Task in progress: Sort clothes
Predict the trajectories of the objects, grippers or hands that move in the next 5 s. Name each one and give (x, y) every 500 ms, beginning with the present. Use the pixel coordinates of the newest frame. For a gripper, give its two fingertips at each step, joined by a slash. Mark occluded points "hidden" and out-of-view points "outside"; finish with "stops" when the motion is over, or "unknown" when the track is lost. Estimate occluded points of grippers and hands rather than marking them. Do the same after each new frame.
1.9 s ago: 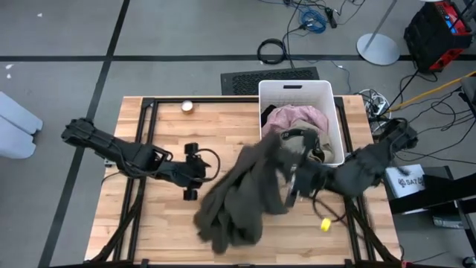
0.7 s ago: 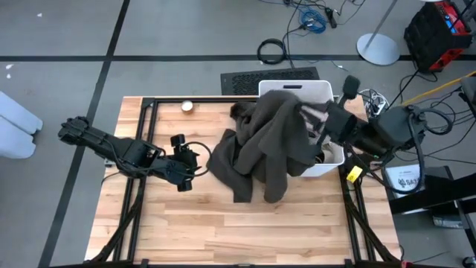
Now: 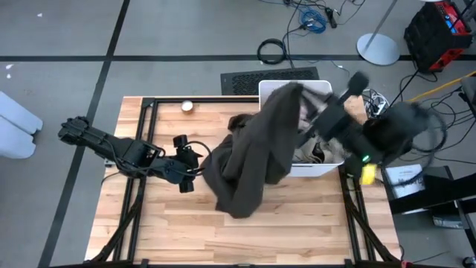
dark grey hoodie: (253, 150) (247, 162) (248, 169) (249, 175) (248, 181) (242, 185) (236, 191) (228, 207) (230, 199) stops
robot's left gripper: (203, 156)/(205, 168) (204, 158)/(205, 170) (211, 164)/(215, 173) (208, 159)/(212, 167) (209, 166)/(210, 167) (207, 171)/(207, 171) (200, 189)/(200, 189) (196, 191)/(196, 191) (199, 193)/(199, 194) (203, 198)/(203, 198) (204, 200)/(204, 200)
robot's right gripper: (296, 86)/(296, 86) (272, 135)/(272, 135) (260, 193)/(260, 193) (258, 205)/(258, 205) (251, 239)/(251, 239) (234, 228)/(234, 228) (198, 212)/(198, 212) (188, 241)/(188, 241) (208, 193)/(208, 193) (216, 190)/(216, 189) (209, 198)/(207, 185)

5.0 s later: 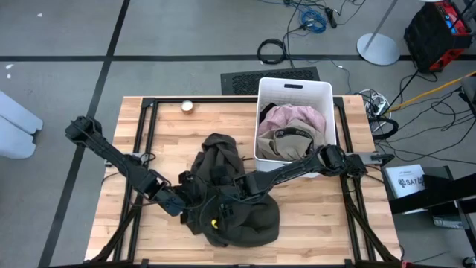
dark grey hoodie: (230, 199) (229, 203) (229, 203) (229, 194) (233, 183) (261, 145) (303, 103) (320, 76) (307, 72) (294, 69) (297, 86)
robot's left gripper: (204, 200)/(204, 200) (207, 208)/(207, 208) (209, 205)/(208, 212) (192, 189)/(191, 198) (195, 178)/(195, 187) (195, 175)/(196, 184) (196, 171)/(198, 180) (198, 170)/(199, 178) (202, 162)/(205, 170) stops
robot's right gripper: (209, 198)/(207, 185) (205, 205)/(201, 189) (205, 198)/(205, 196) (215, 183)/(215, 182) (231, 164)/(231, 162) (278, 106)/(278, 103) (362, 30)/(365, 28) outside outside outside (309, 43)/(310, 42)

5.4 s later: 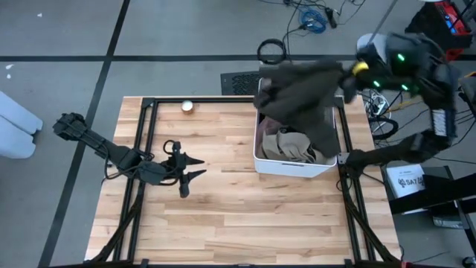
dark grey hoodie: (300, 100) (293, 112) (291, 119) (291, 121) (287, 121) (285, 122) (290, 124) (295, 126) (302, 131) stops
white laundry basket: (295, 127) (295, 127) (295, 127) (295, 127) (292, 126) (291, 125) (295, 126) (299, 126) (305, 131) (309, 135) (309, 135)
robot's right gripper: (323, 75)/(324, 75) (318, 110)/(319, 110) (299, 128)/(300, 128) (306, 137)/(307, 136) (296, 129)/(302, 123) (287, 105)/(295, 98) (271, 103)/(274, 97) (280, 118)/(280, 118) (287, 136)/(287, 136) (285, 124)/(285, 123) (292, 116)/(292, 116)

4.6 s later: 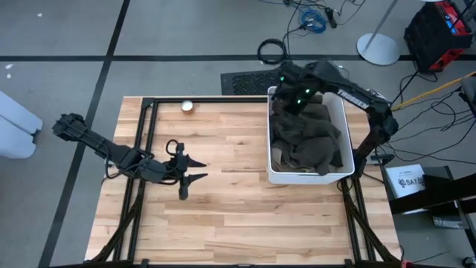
robot's right gripper: (285, 118)/(285, 117) (301, 121)/(301, 121) (305, 154)/(305, 154) (303, 145)/(303, 145) (327, 113)/(327, 113) (339, 102)/(339, 102) (340, 99)/(346, 97) (336, 103)/(345, 102) (339, 108)/(341, 108) (336, 107)/(336, 107) (334, 105)/(334, 105)

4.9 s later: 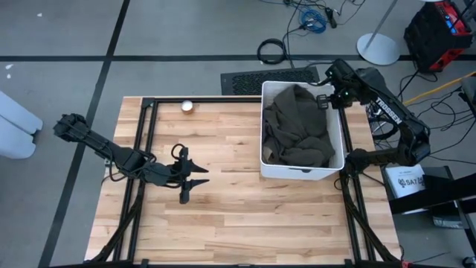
dark grey hoodie: (297, 128) (297, 129) (297, 129) (297, 129) (297, 129) (297, 129) (297, 129) (294, 123) (285, 118) (272, 121) (265, 124)
white laundry basket: (301, 130) (301, 131) (301, 131) (301, 131) (301, 131) (301, 131) (301, 131) (297, 126) (287, 121) (272, 123) (266, 125)
robot's right gripper: (335, 106)/(335, 106) (333, 105)/(333, 105) (330, 104)/(339, 102) (296, 90)/(302, 87) (266, 138)/(264, 127) (278, 199)/(272, 188) (298, 226)/(296, 216) (304, 200)/(309, 190) (283, 188)/(286, 177) (247, 185)/(247, 174) (259, 219)/(252, 210)

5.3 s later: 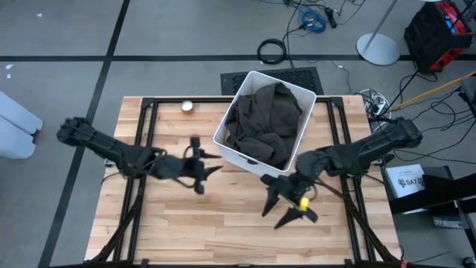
dark grey hoodie: (265, 124) (265, 124) (265, 124) (262, 124) (261, 125) (260, 125) (259, 126) (251, 137) (236, 153) (231, 154) (231, 154)
white laundry basket: (266, 125) (266, 125) (266, 125) (263, 126) (262, 126) (261, 127) (259, 127) (252, 137) (238, 153) (232, 155) (232, 155)
robot's left gripper: (222, 158)/(223, 167) (230, 143)/(228, 151) (222, 145)/(218, 152) (218, 143)/(213, 150) (220, 109)/(224, 117) (217, 110)/(222, 114) (220, 115)/(224, 120) (219, 118)/(219, 120) (218, 118)/(218, 120) (216, 111)/(215, 119) (211, 109)/(213, 118)
robot's right gripper: (272, 227)/(261, 216) (284, 231)/(274, 218) (287, 235)/(277, 222) stops

